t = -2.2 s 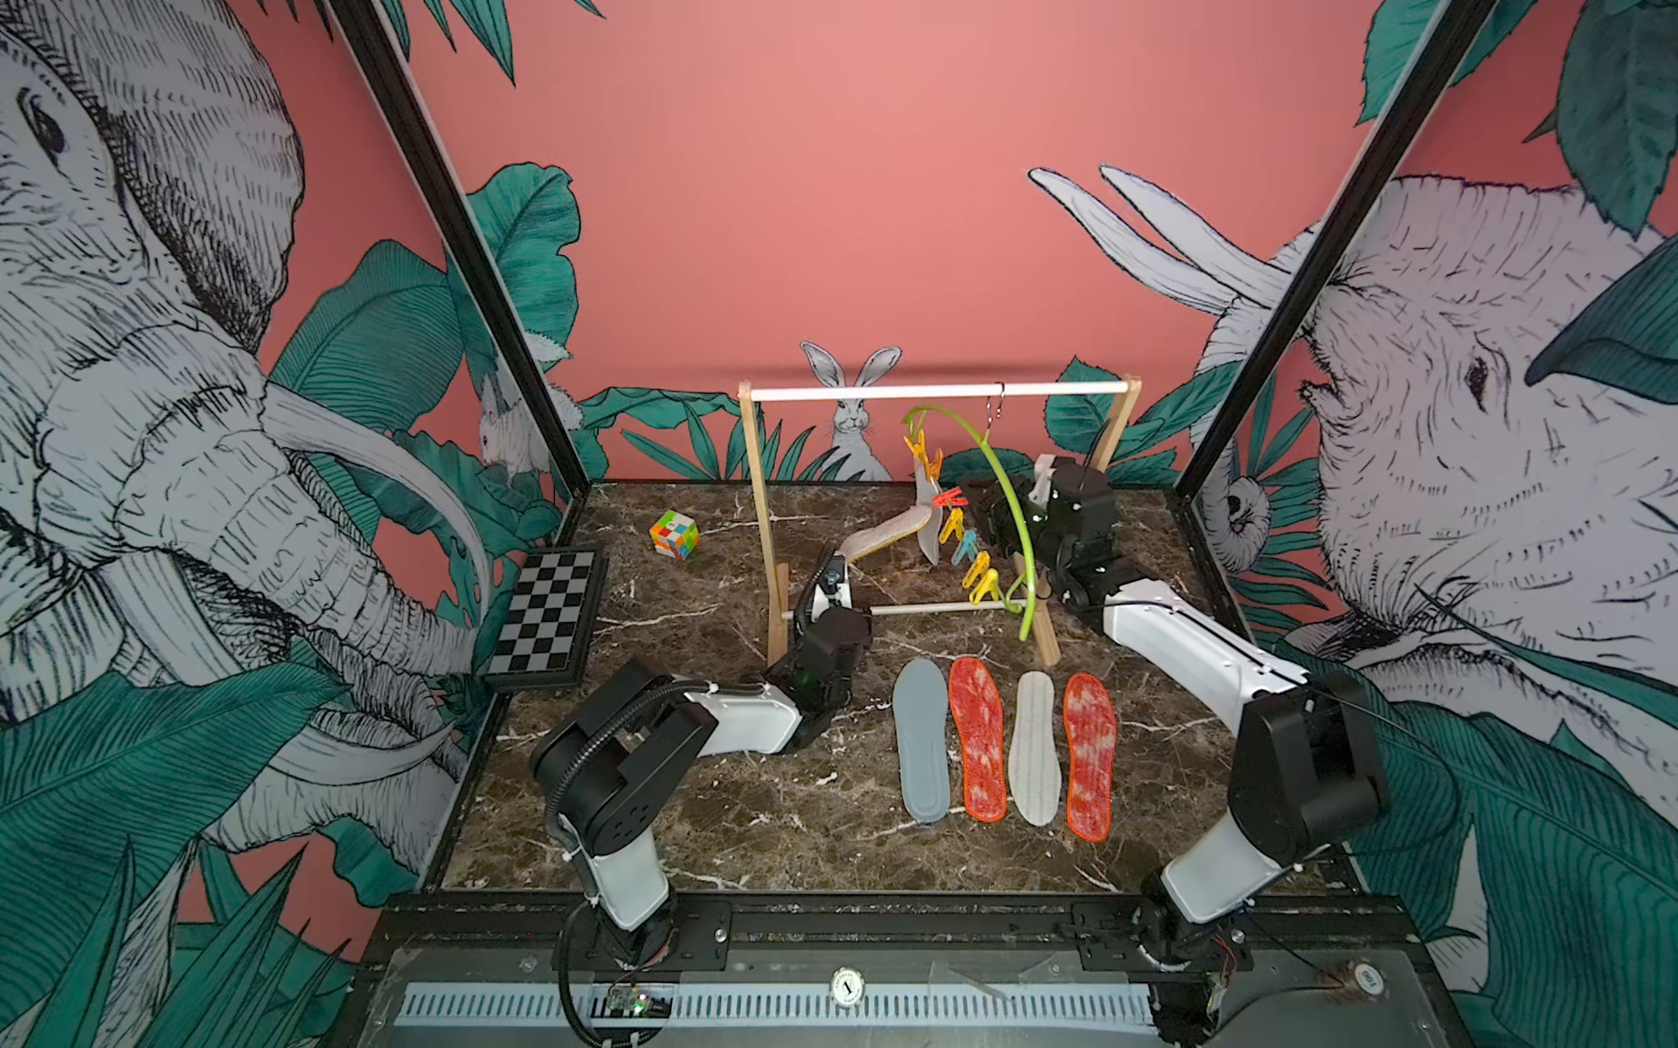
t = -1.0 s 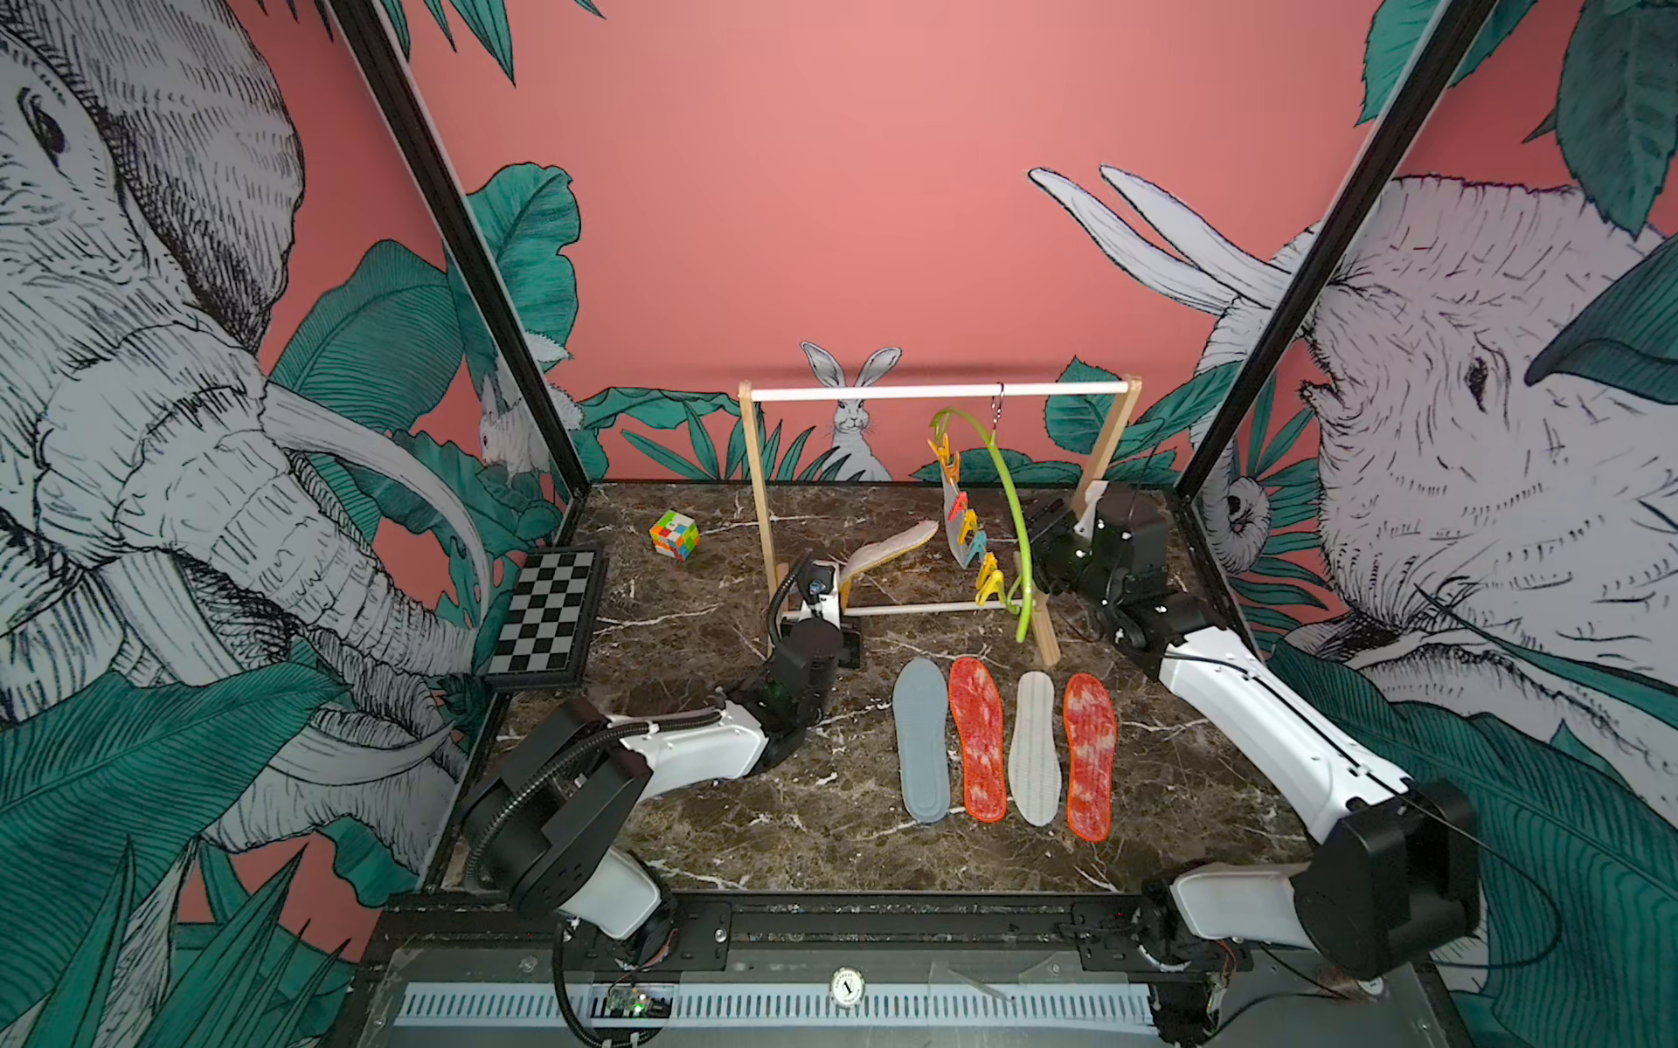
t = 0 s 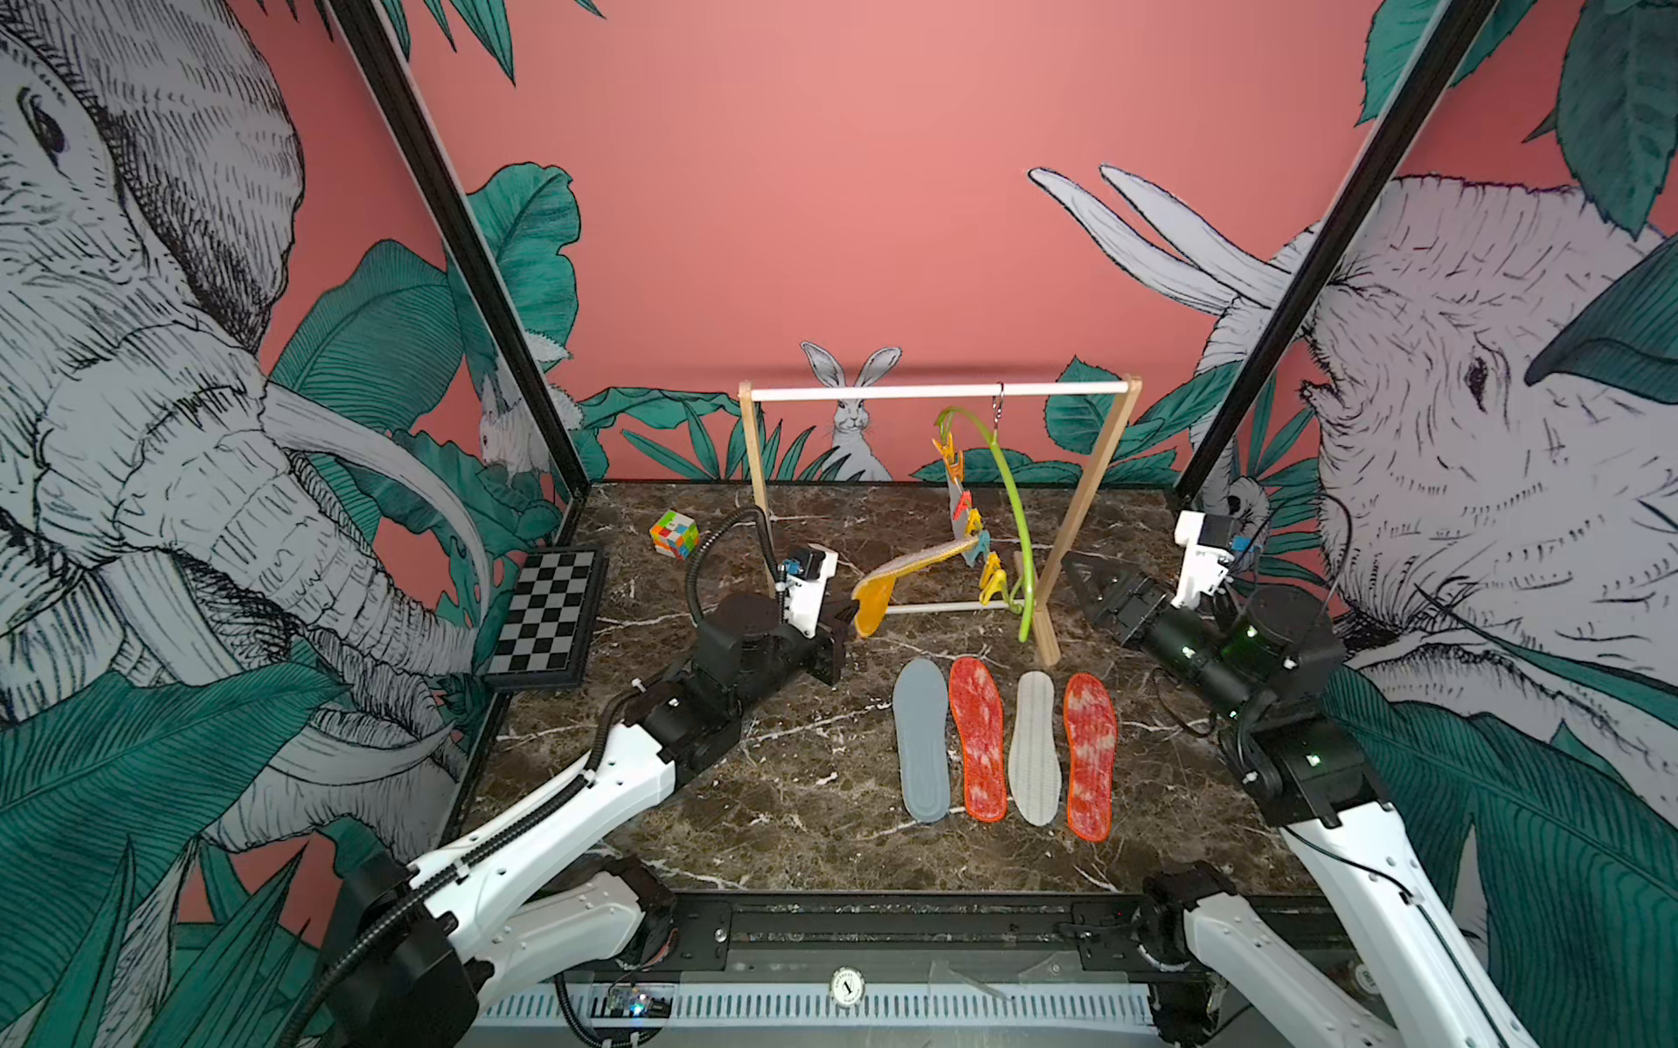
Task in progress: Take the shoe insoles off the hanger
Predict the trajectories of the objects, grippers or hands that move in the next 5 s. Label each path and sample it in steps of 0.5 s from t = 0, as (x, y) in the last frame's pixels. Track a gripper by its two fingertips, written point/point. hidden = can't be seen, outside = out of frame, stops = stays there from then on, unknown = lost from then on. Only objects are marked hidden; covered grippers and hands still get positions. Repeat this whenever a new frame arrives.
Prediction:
orange insole: (907, 574) (939, 559) (955, 550) (930, 545) (899, 573) (859, 643) (850, 691) (860, 736) (852, 752) stops
robot's left gripper: (857, 605)/(859, 606) (892, 581)/(893, 582) (908, 596)/(909, 597) (902, 596)/(904, 597) (793, 581)/(859, 611) (689, 680)/(761, 673) (676, 692)/(748, 676) (679, 695)/(750, 679) (689, 697)/(758, 683) stops
robot's right gripper: (1063, 557)/(1091, 569) (992, 565)/(1004, 549) (964, 549)/(971, 540) (949, 547)/(950, 543) (914, 565)/(914, 565) (864, 634)/(865, 634) (851, 679)/(853, 679) (858, 717)/(861, 717) (862, 738)/(864, 738) (870, 739)/(874, 739) (869, 736)/(883, 738)

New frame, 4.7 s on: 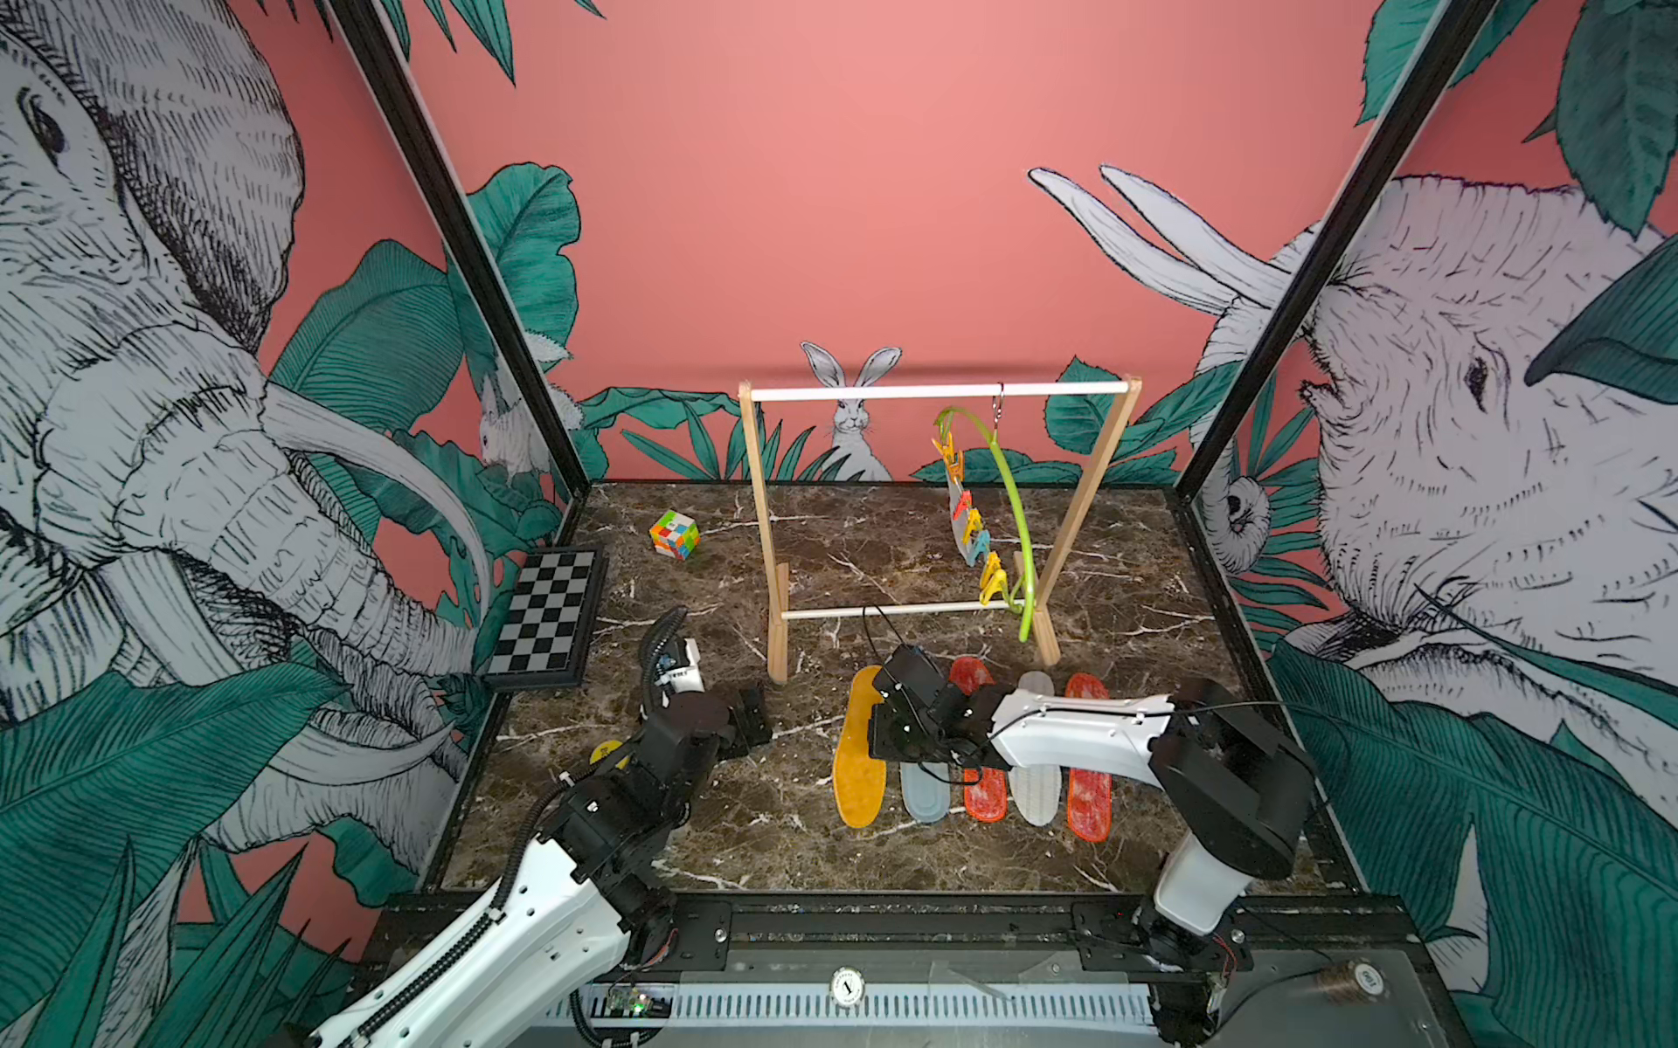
white insole: (962, 516) (962, 516) (962, 516) (962, 516) (962, 516) (955, 516) (927, 519) (941, 518) (959, 516) stops
light grey insole: (957, 503) (957, 503) (957, 503) (957, 503) (957, 503) (947, 503) (915, 505) (933, 504) (955, 503) stops
robot's left gripper: (692, 700)/(761, 685) (694, 700)/(762, 685) (693, 689)/(764, 680) (702, 655)/(775, 653) (714, 627)/(789, 630) (736, 601)/(810, 611) (791, 586)/(858, 603) (836, 576)/(900, 601) (882, 579)/(937, 600) (914, 565)/(962, 578) (928, 560)/(979, 568)
robot's right gripper: (870, 736)/(878, 737) (866, 735)/(885, 736) (855, 724)/(886, 724) (848, 678)/(884, 670) (890, 614)/(939, 600) (989, 549)/(1041, 547) (1065, 523)/(1111, 534) (1104, 529)/(1146, 553) (1081, 585)/(1117, 615) (1076, 595)/(1108, 627) (1073, 595)/(1102, 628)

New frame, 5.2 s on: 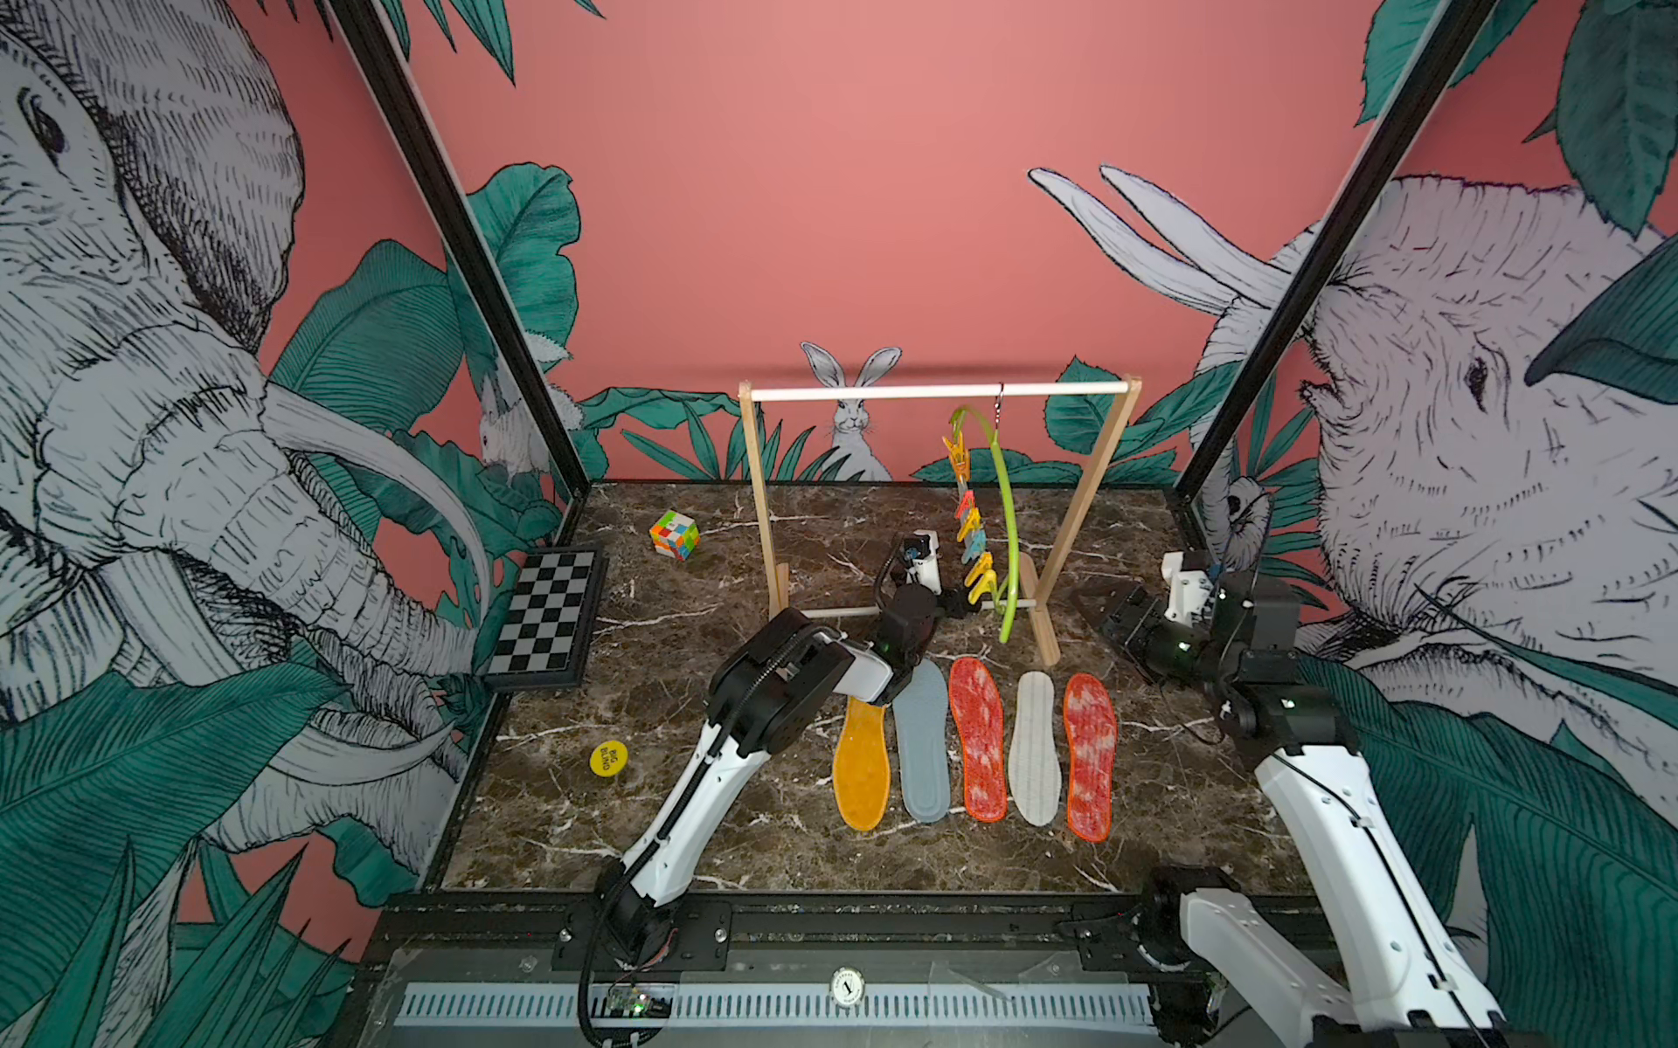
white insole: (968, 514) (968, 514) (963, 515) (942, 519) (916, 520) (891, 521) (881, 522) (882, 524) (883, 526) (903, 517) (927, 518)
light grey insole: (962, 500) (962, 500) (959, 501) (941, 503) (911, 503) (882, 503) (872, 505) (875, 507) (877, 510) (909, 505) (936, 511)
green clip hanger: (983, 516) (983, 516) (982, 517) (977, 521) (974, 519) (971, 517) (973, 517) (977, 518) (981, 518) (1001, 514) (1019, 516)
robot's left gripper: (930, 553)/(981, 559) (936, 547)/(986, 549) (945, 541)/(984, 541) (934, 558)/(947, 558) (902, 567)/(907, 568) (883, 572)/(887, 573) (878, 593)/(882, 594) (870, 594)/(873, 595) (860, 598)/(863, 599) (871, 580)/(874, 581) (886, 587)/(888, 588)
robot's right gripper: (1072, 595)/(1101, 628) (1069, 600)/(1096, 635) (1068, 598)/(1094, 634) (1066, 587)/(1084, 623) (1026, 565)/(1040, 592) (986, 526)/(1001, 553) (968, 512)/(986, 542) (956, 504)/(973, 535) (962, 494)/(977, 527) (1005, 508)/(1024, 547) (1041, 525)/(1057, 561)

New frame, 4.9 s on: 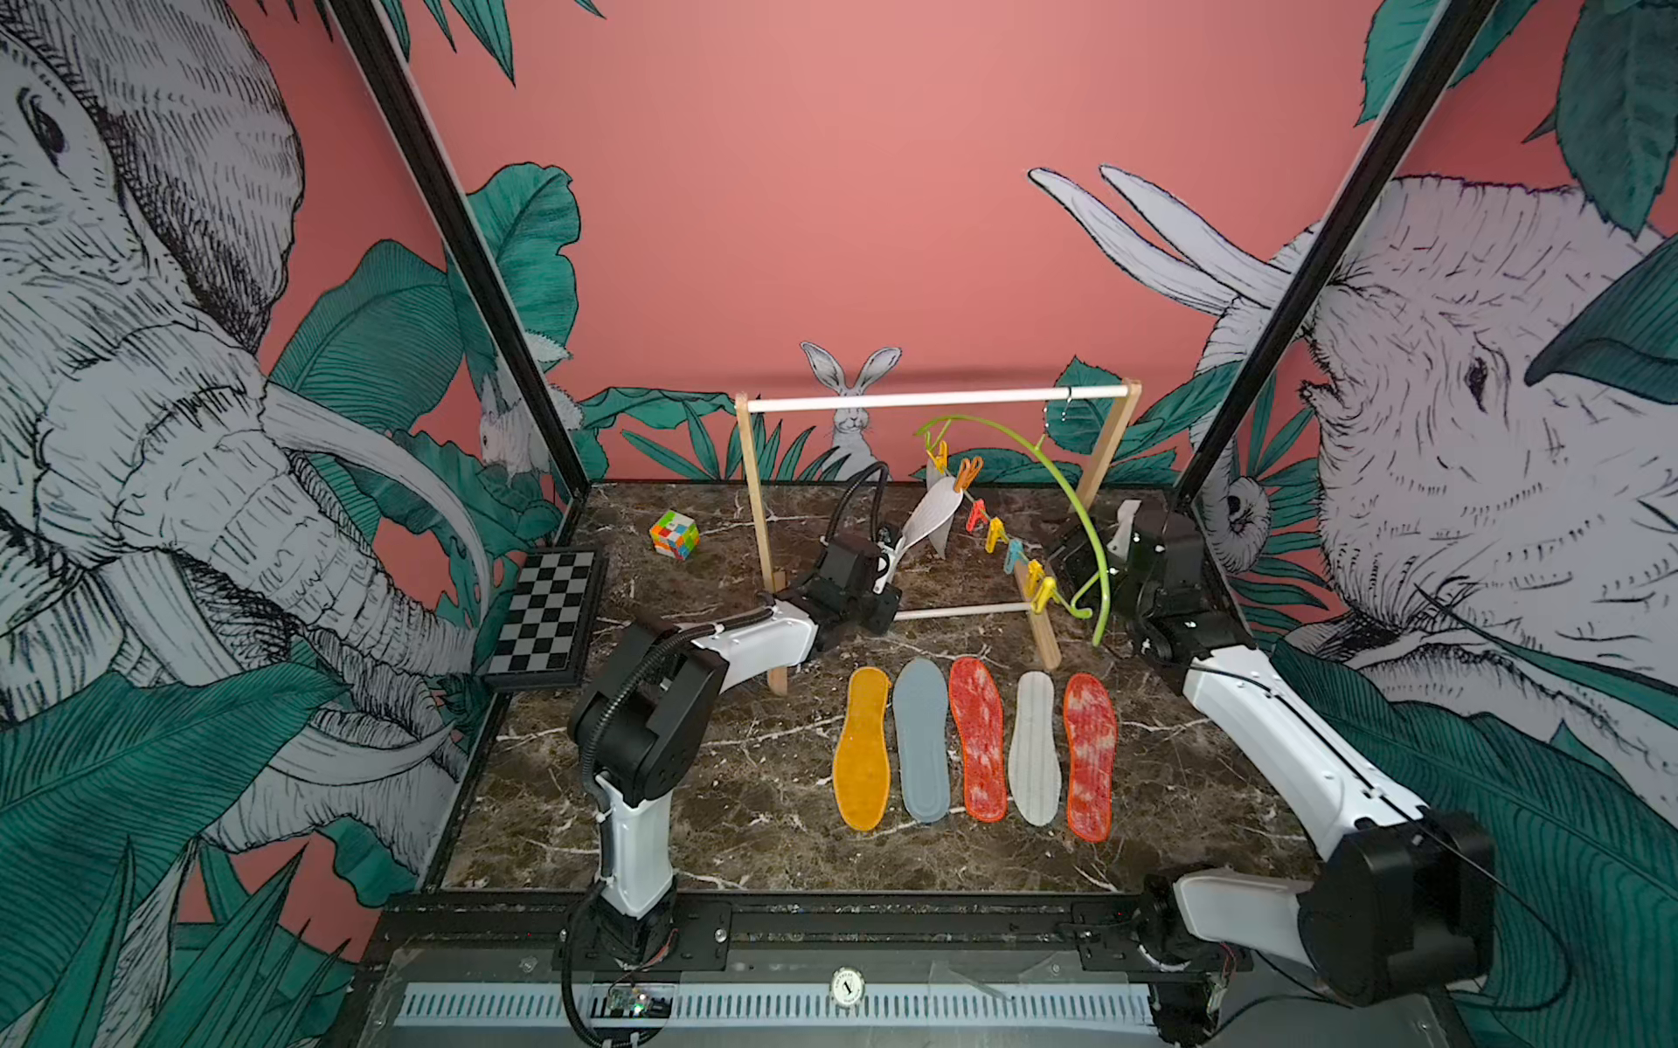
robot's right gripper: (1035, 520)/(1053, 558) (1042, 527)/(1060, 563) (1023, 503)/(1034, 530) (983, 488)/(998, 521) (976, 480)/(987, 512) (1004, 504)/(1025, 538) (1072, 560)/(1098, 598) (1053, 519)/(1084, 526) (943, 521)/(986, 517) (930, 494)/(978, 488) (939, 465)/(985, 472)

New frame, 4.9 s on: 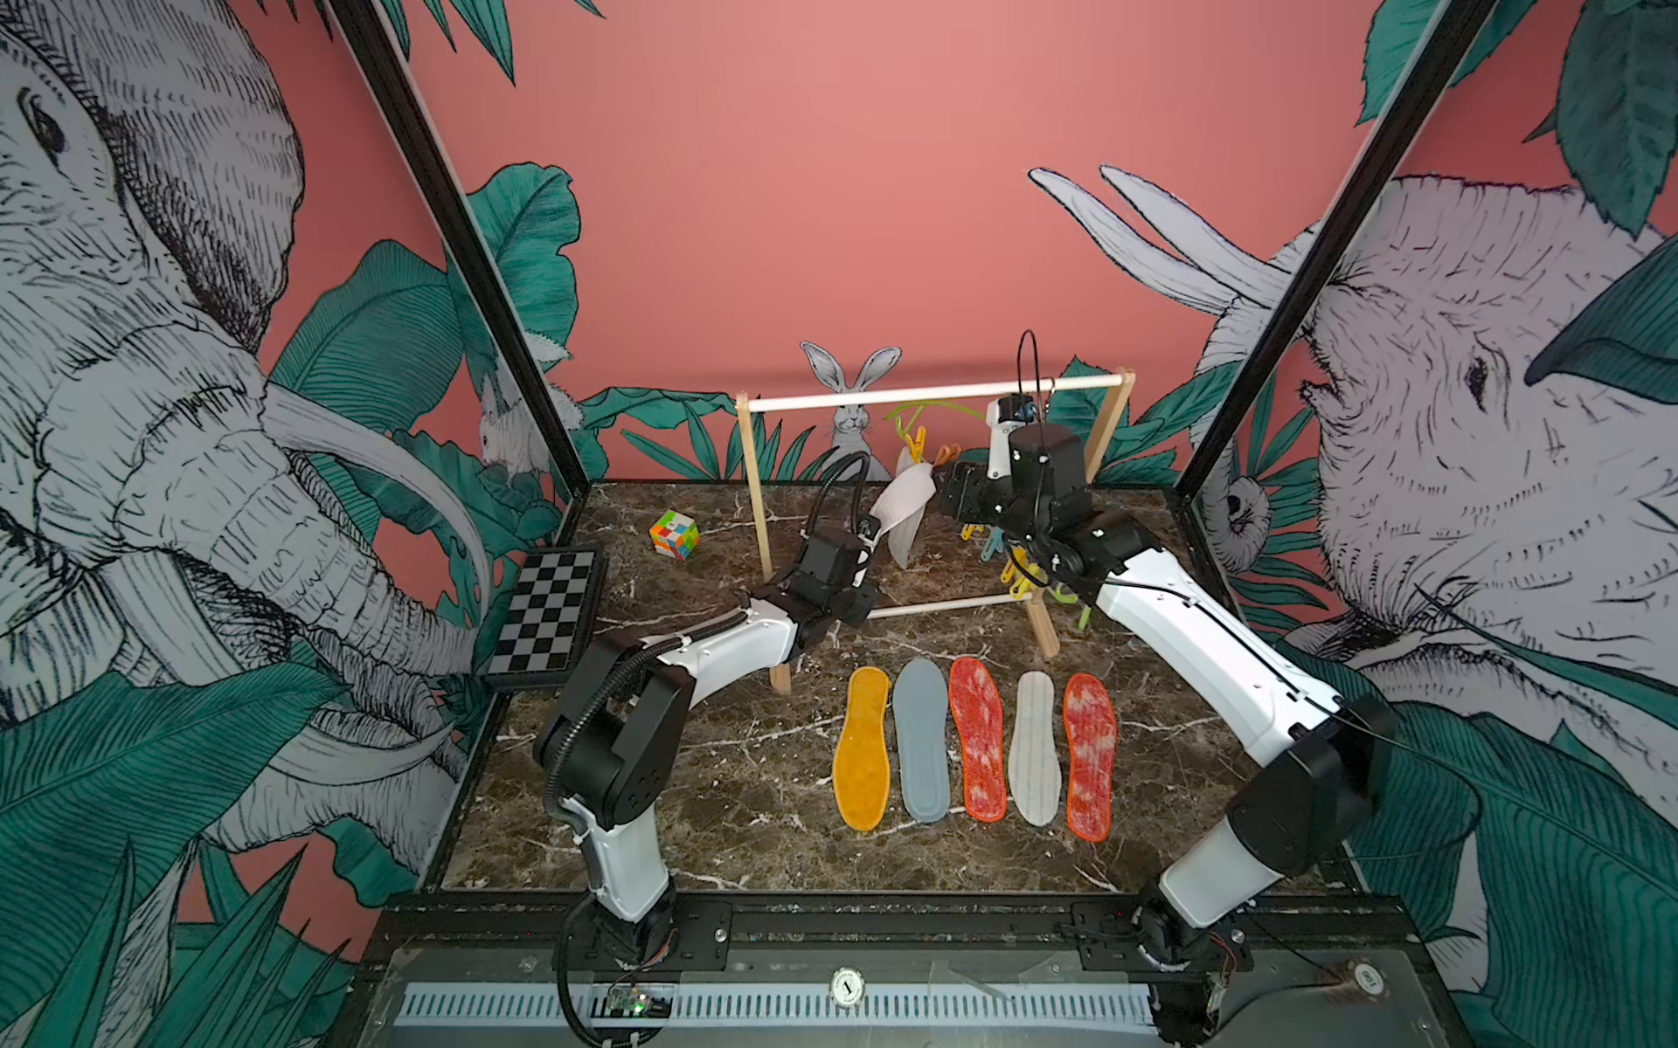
green clip hanger: (999, 506) (998, 503) (997, 501) (996, 499) (996, 498) (996, 498) (996, 498) (1003, 493) (1009, 487) (1023, 489) (1033, 495)
robot's right gripper: (935, 470)/(982, 474) (922, 463)/(964, 471) (924, 448)/(952, 456) (932, 450)/(949, 456) (934, 452)/(946, 457) (934, 451)/(943, 456) (935, 450)/(942, 452) (935, 450)/(940, 452) (928, 449)/(948, 458) (941, 448)/(964, 463) (946, 445)/(975, 468)

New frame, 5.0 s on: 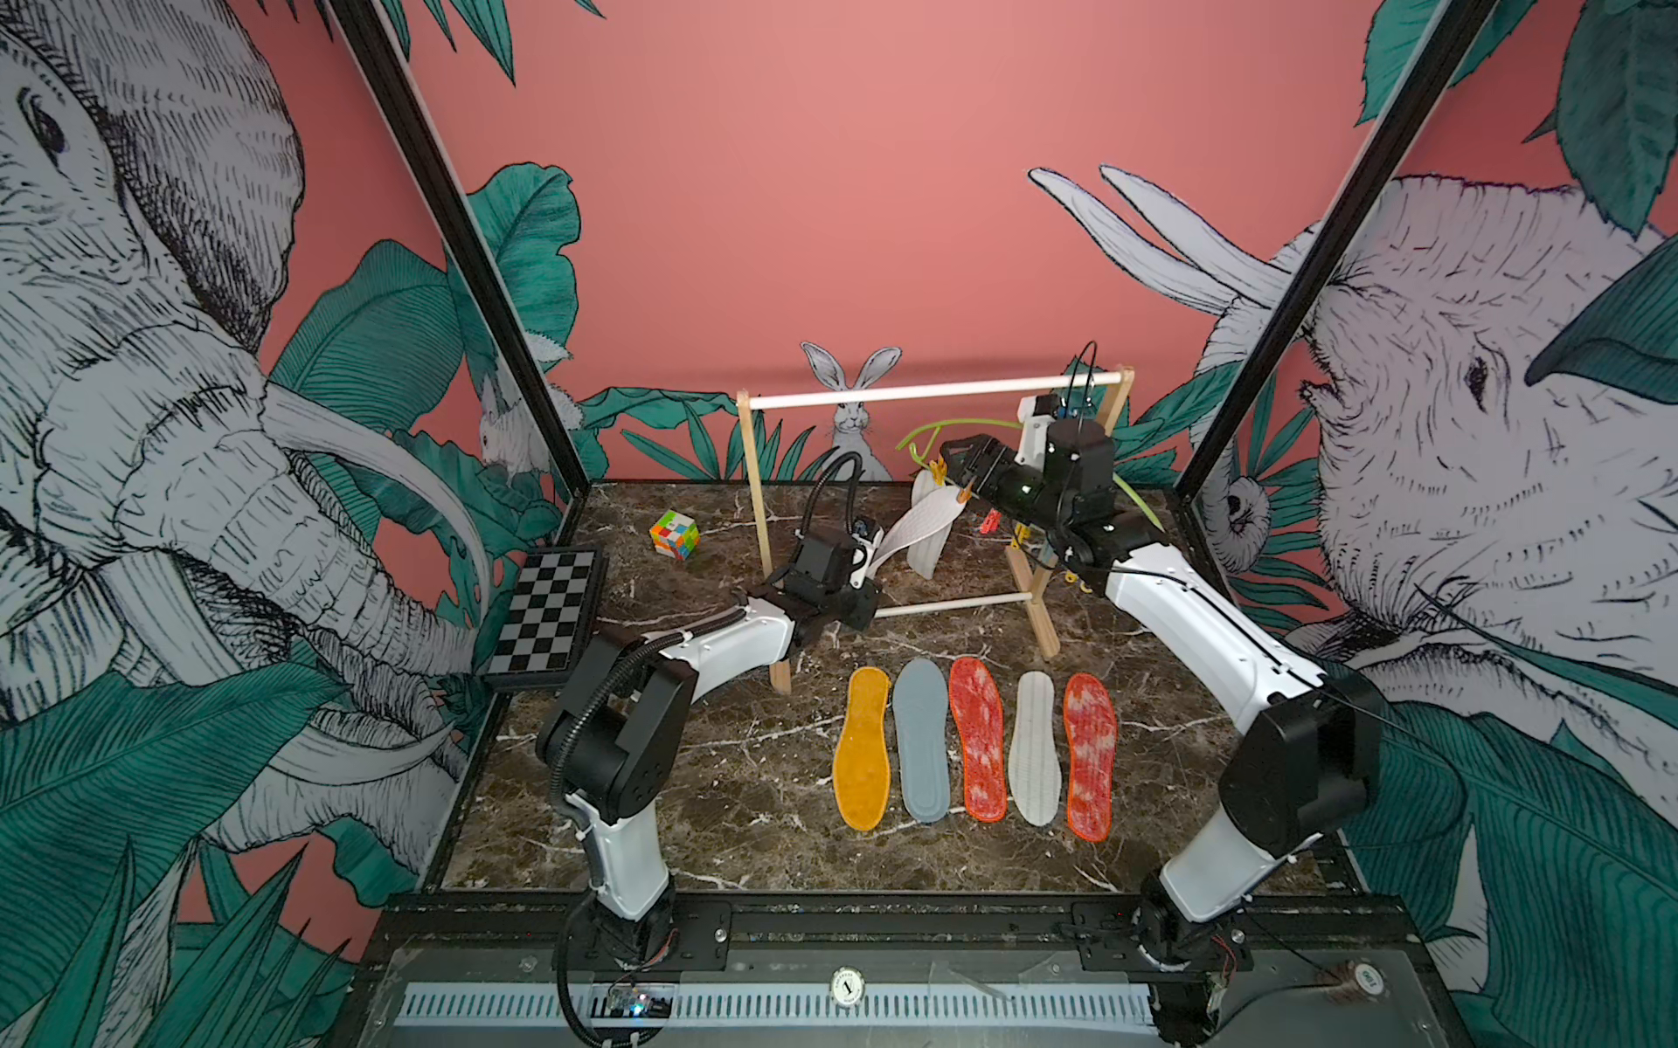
light grey insole: (928, 524) (947, 529) (954, 532) (959, 530) (962, 529) (954, 529) (954, 529) (951, 525) (970, 530) (1015, 535) (1032, 501)
green clip hanger: (1033, 495) (1038, 519) (1044, 524) (1050, 527) (1054, 529) (1049, 514) (1051, 514) (1059, 507) (1075, 500) (1107, 500) (1097, 498)
robot's right gripper: (946, 445)/(975, 468) (963, 457)/(999, 485) (973, 460)/(1010, 489) (983, 463)/(1018, 494) (988, 465)/(1024, 497) (985, 454)/(1020, 483) (984, 453)/(1019, 481) (988, 447)/(1017, 471) (996, 451)/(1025, 478) (987, 470)/(1014, 500) (979, 474)/(1003, 500)

